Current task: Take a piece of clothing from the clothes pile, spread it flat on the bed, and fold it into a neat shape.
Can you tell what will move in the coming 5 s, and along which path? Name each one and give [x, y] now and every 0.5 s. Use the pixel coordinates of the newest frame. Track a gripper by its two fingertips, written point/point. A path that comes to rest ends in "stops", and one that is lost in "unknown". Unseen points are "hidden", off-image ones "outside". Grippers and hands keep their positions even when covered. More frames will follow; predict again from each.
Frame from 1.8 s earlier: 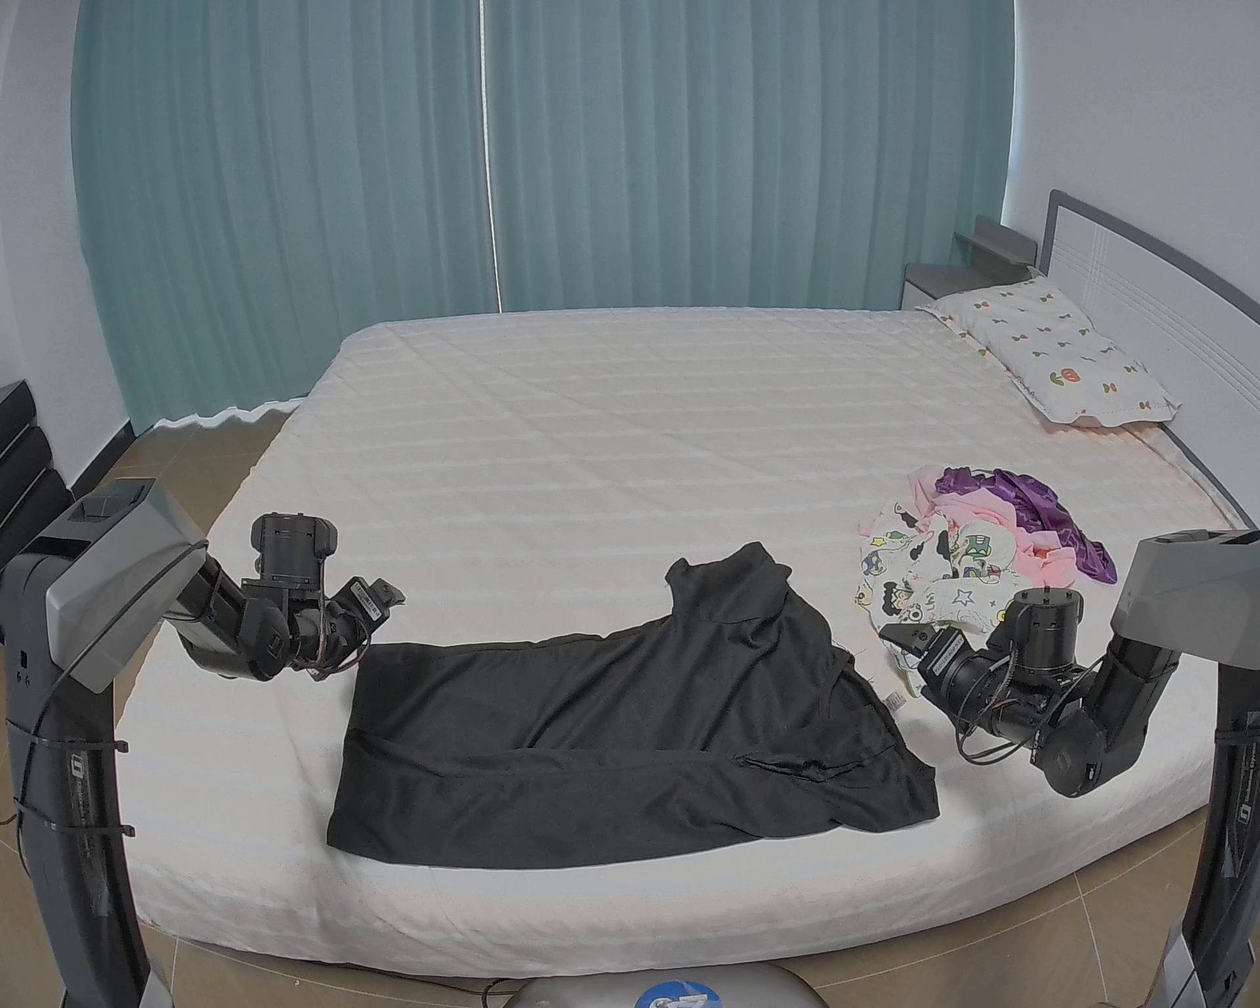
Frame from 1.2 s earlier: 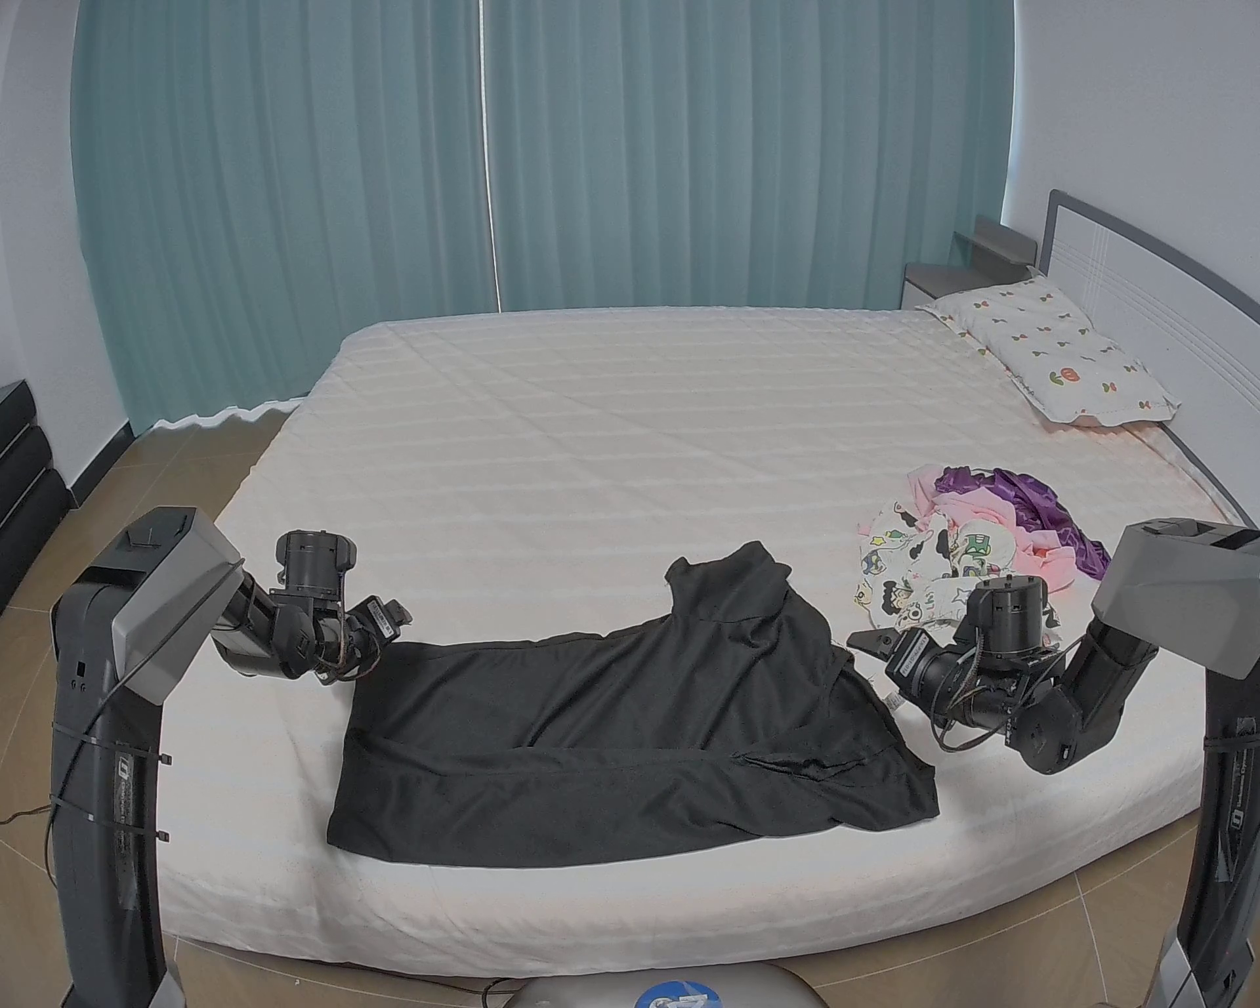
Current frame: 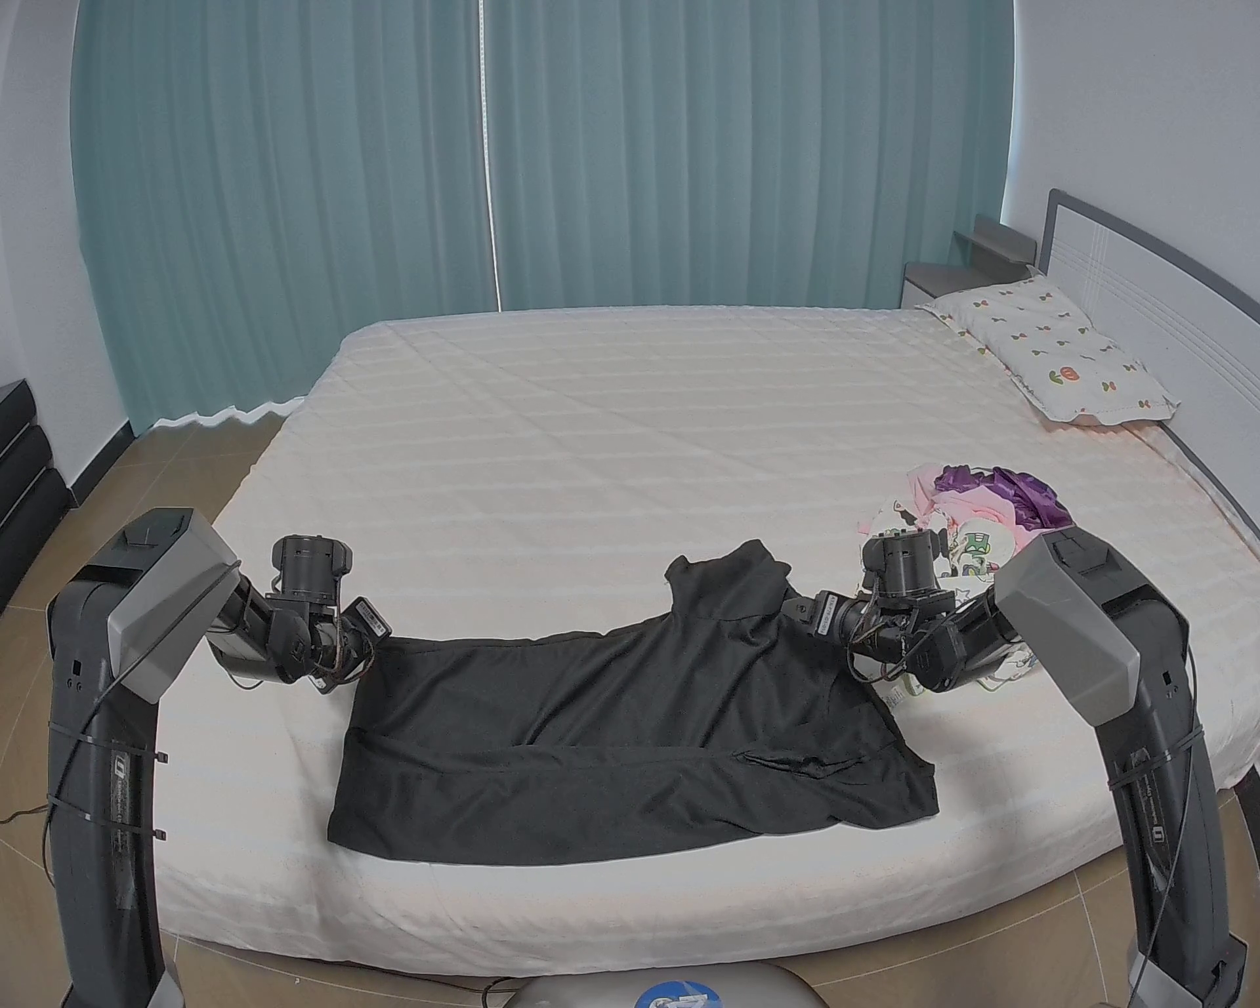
black shirt: [646, 732] [646, 730] [644, 728] [644, 746] [644, 760] [644, 770] [641, 769] [634, 762] stops
robot's left gripper: [366, 647]/[370, 643] [363, 647]/[367, 644] [358, 641]/[361, 638] [358, 643]/[361, 639] [358, 646]/[361, 642] [358, 647]/[361, 644] [350, 646]/[353, 643] [335, 647]/[338, 643] [326, 648]/[329, 645] stops
robot's right gripper: [790, 603]/[853, 624] [794, 595]/[857, 618] [806, 587]/[870, 611] [792, 588]/[855, 611] [781, 601]/[842, 623] [769, 608]/[826, 633] [805, 623]/[809, 625] [794, 595]/[808, 602] [783, 602]/[838, 630] [789, 628]/[815, 640] [823, 629]/[826, 630]

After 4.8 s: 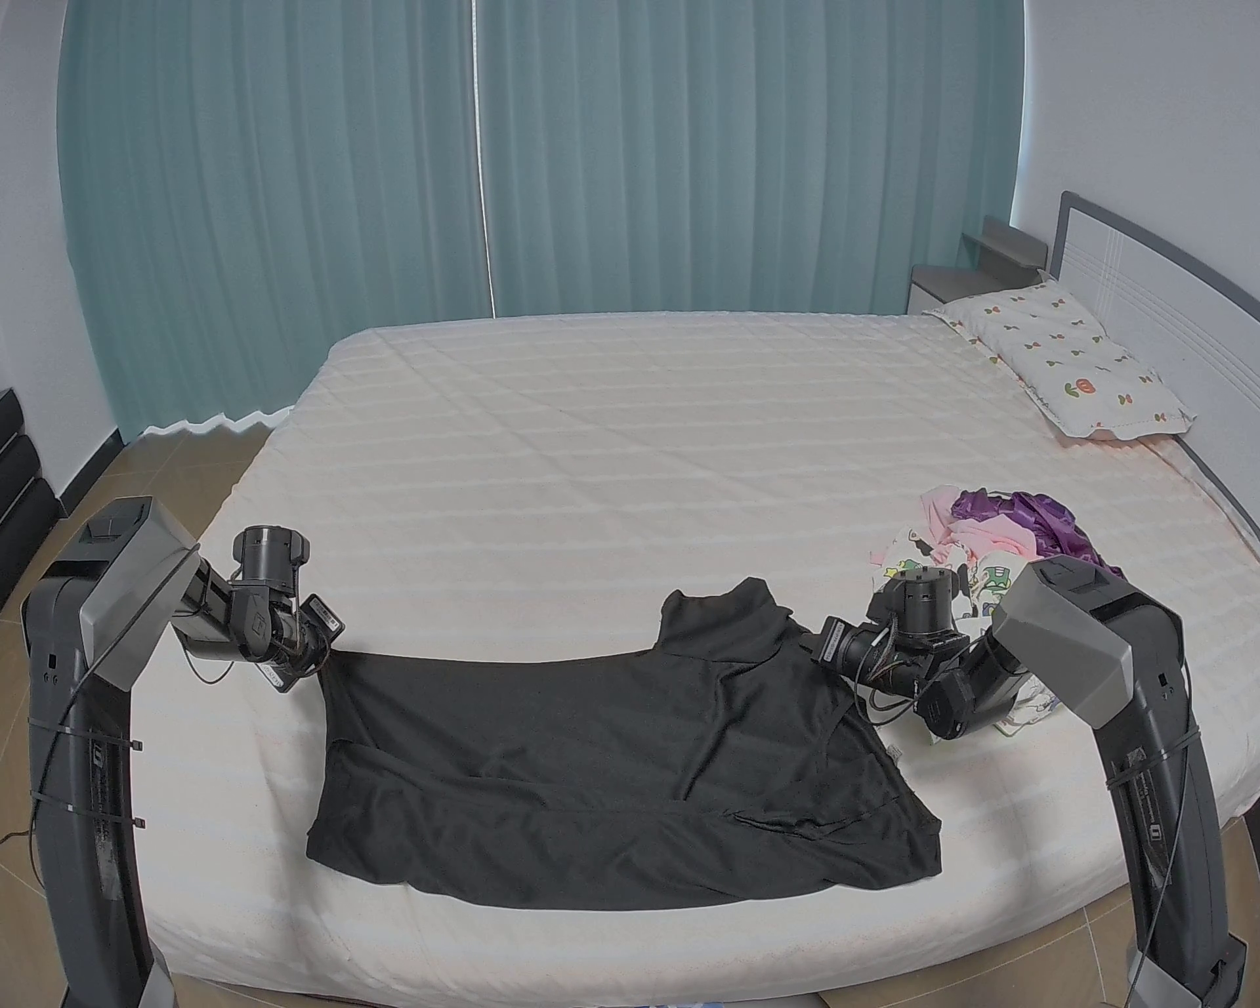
black shirt: [628, 762] [624, 760] [620, 758] [620, 758] [622, 758] [619, 754] [609, 743] [610, 736] [610, 736] [609, 748] [608, 776]
robot's left gripper: [318, 650]/[322, 647] [312, 639]/[315, 636] [312, 638]/[316, 634] [313, 641]/[316, 638] [314, 646]/[317, 642] [307, 634]/[310, 630] [295, 619]/[298, 616] [302, 618]/[305, 615] [295, 617]/[298, 614] [290, 626]/[294, 623] [284, 705]/[289, 703]
robot's right gripper: [809, 632]/[812, 633] [852, 619]/[855, 621] [829, 651]/[838, 655] [786, 611]/[840, 635] [791, 615]/[812, 624] [815, 593]/[818, 595] [833, 552]/[836, 553] [853, 550]/[856, 552] [863, 551]/[865, 552] [868, 558]/[870, 560] [879, 662]/[881, 664]

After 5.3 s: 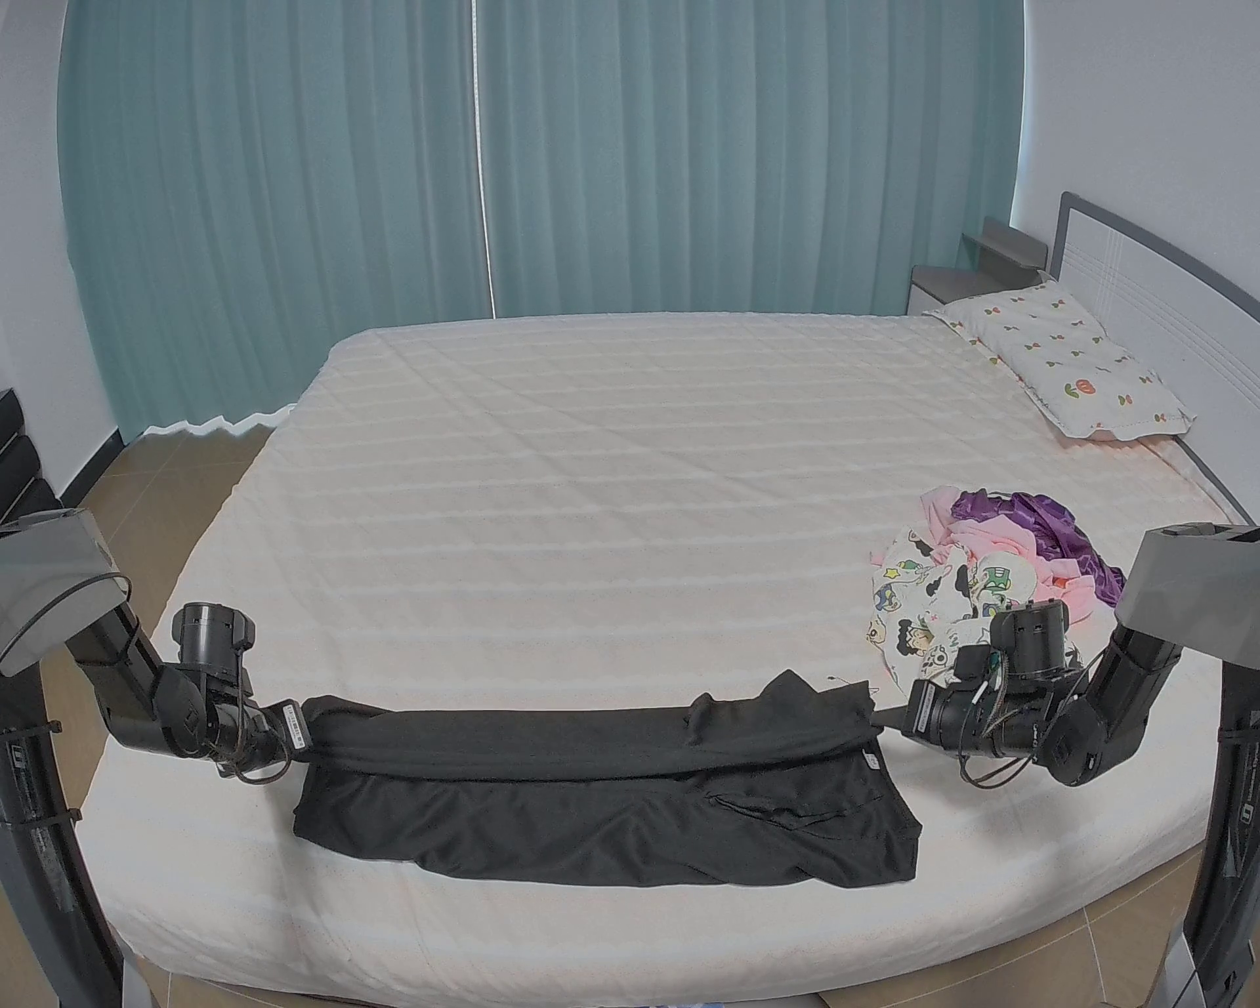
robot's left gripper: [292, 751]/[297, 750] [271, 797]/[338, 779] [265, 765]/[321, 714] [279, 744]/[319, 675] [282, 758]/[322, 690] [268, 757]/[312, 693] [281, 779]/[336, 725] [311, 758]/[314, 755] [314, 744]/[317, 741] stops
robot's right gripper: [876, 719]/[878, 721] [852, 745]/[907, 760] [833, 679]/[892, 704] [785, 703]/[847, 722] [831, 734]/[834, 735] [828, 726]/[867, 739] [840, 703]/[900, 747] [827, 716]/[887, 761] [816, 733]/[878, 781] [799, 745]/[865, 789] [832, 749]/[836, 751]

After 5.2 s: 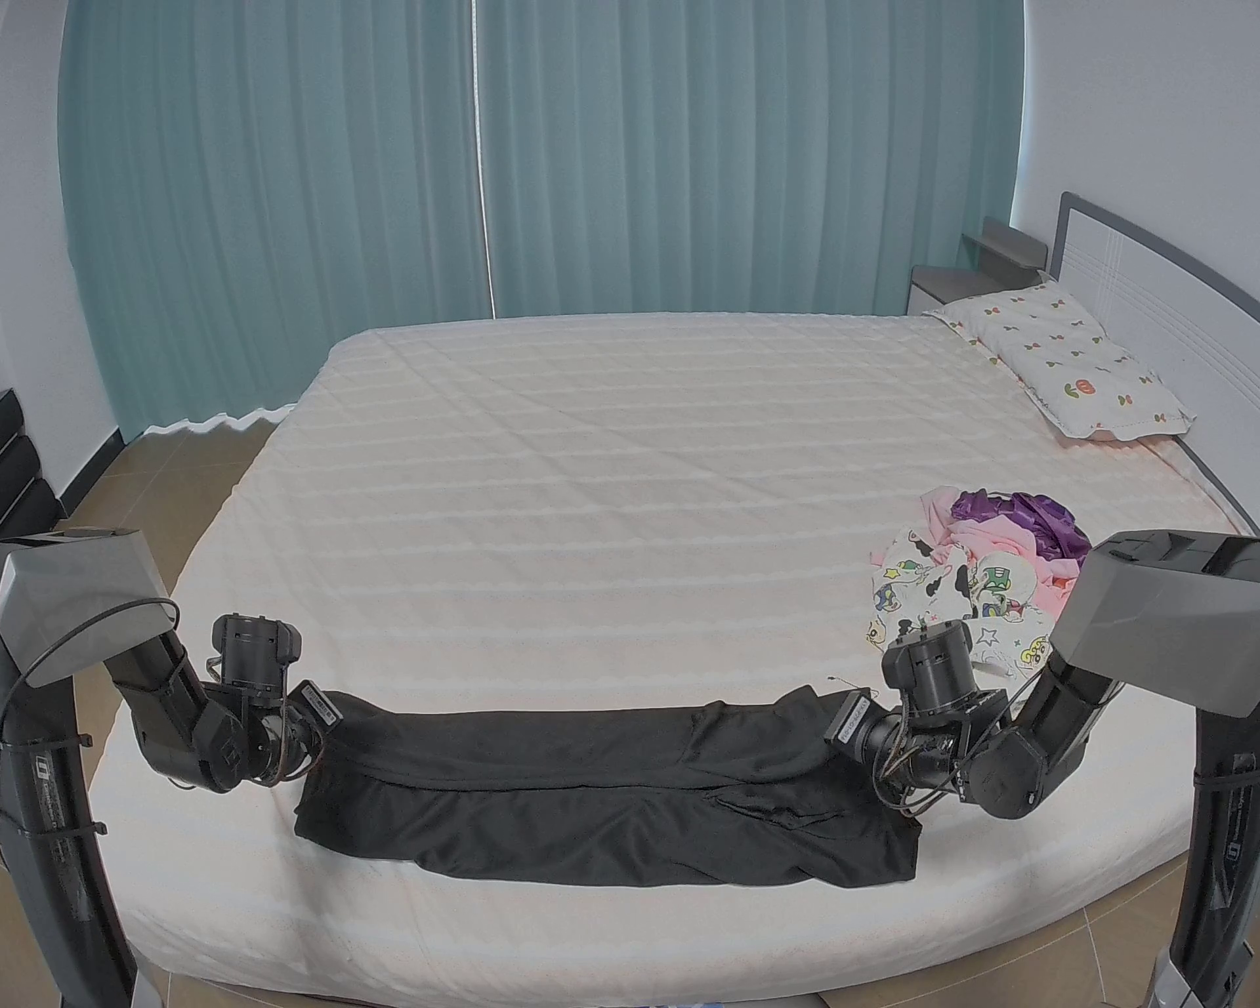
robot's left gripper: [311, 723]/[314, 720] [301, 665]/[304, 662] [304, 715]/[307, 713] [311, 754]/[314, 752] [264, 774]/[331, 739] [267, 780]/[334, 744] [286, 812]/[357, 792] [298, 828]/[302, 827] [274, 848]/[288, 846] [231, 823]/[306, 807] [252, 765]/[322, 737]
robot's right gripper: [839, 720]/[842, 723] [856, 631]/[859, 634] [859, 718]/[862, 721] [854, 753]/[858, 755] [837, 734]/[902, 769] [862, 727]/[919, 770] [864, 745]/[920, 786] [864, 749]/[920, 790] [862, 752]/[918, 792] stops

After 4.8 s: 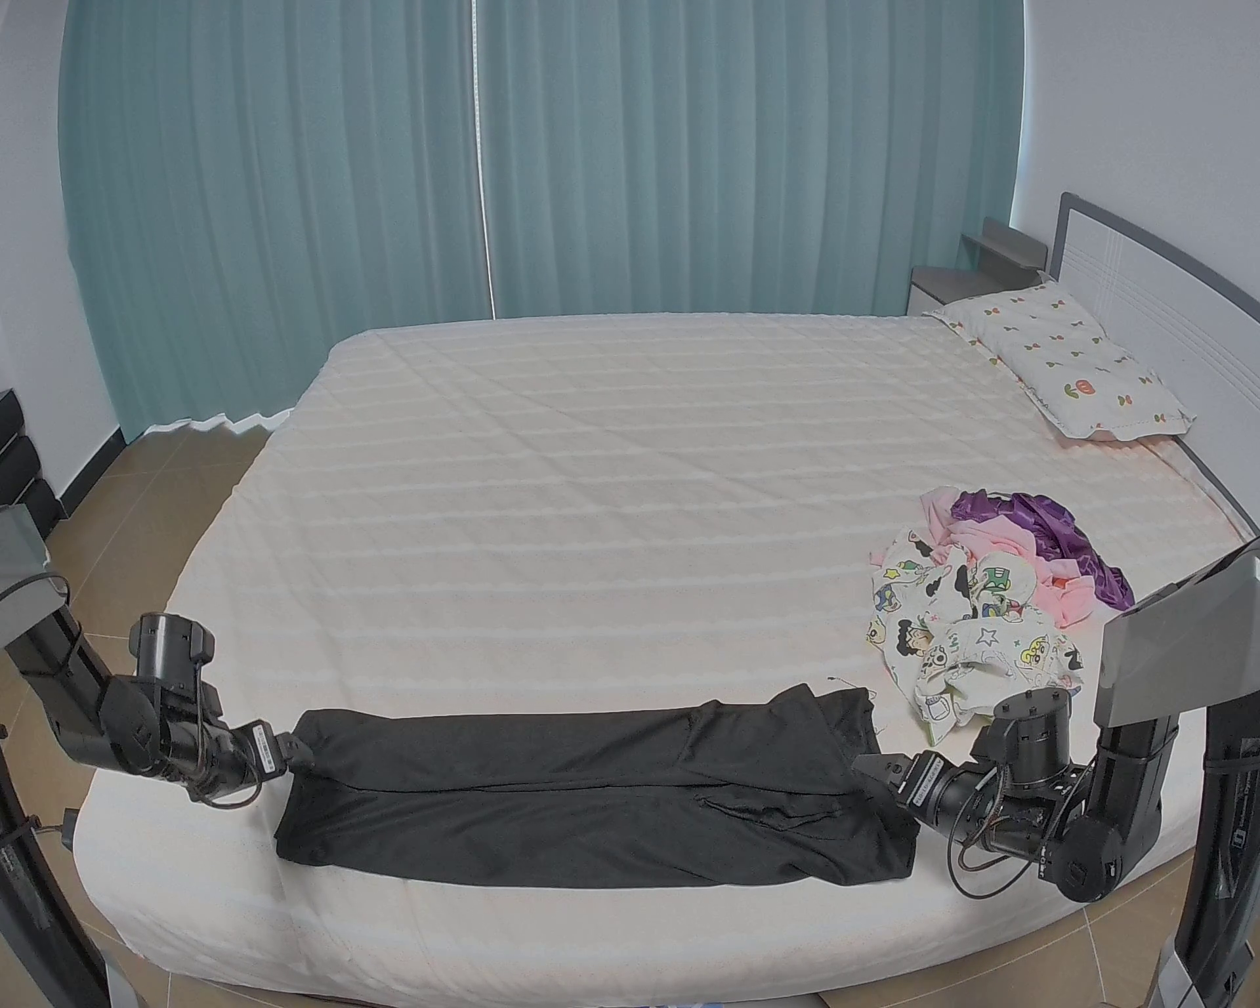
robot's left gripper: [239, 776]/[311, 749] [256, 777]/[326, 752] [239, 804]/[310, 783] [252, 753]/[321, 724] [269, 743]/[339, 726] [277, 762]/[348, 750] [300, 784]/[372, 775] [283, 776]/[355, 772] [293, 787]/[363, 785] [322, 784]/[328, 784] [318, 785]/[323, 785]

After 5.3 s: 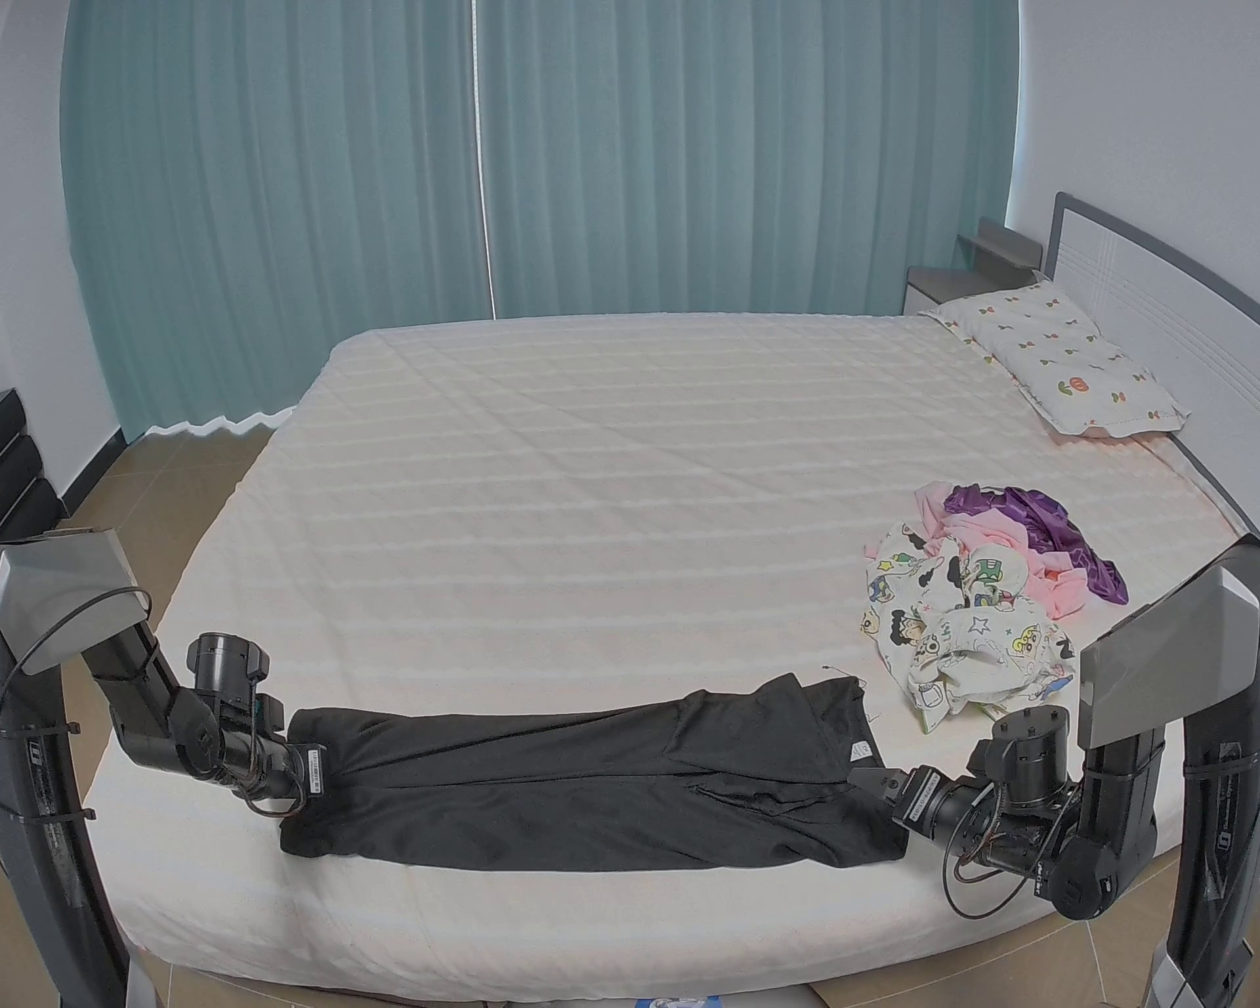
black shirt: [601, 784] [598, 774] [585, 773] [578, 779] [568, 780] [526, 755] [517, 745] [478, 745] [434, 749] [415, 756] [419, 758]
robot's left gripper: [317, 778]/[322, 777] [326, 762]/[331, 761] [340, 749]/[346, 748] [356, 747]/[362, 747] [358, 749]/[364, 749] [382, 752]/[388, 752] [400, 729]/[406, 728] [434, 710]/[441, 710] [489, 715]/[496, 715] [481, 732]/[547, 719] [459, 716]/[535, 663]

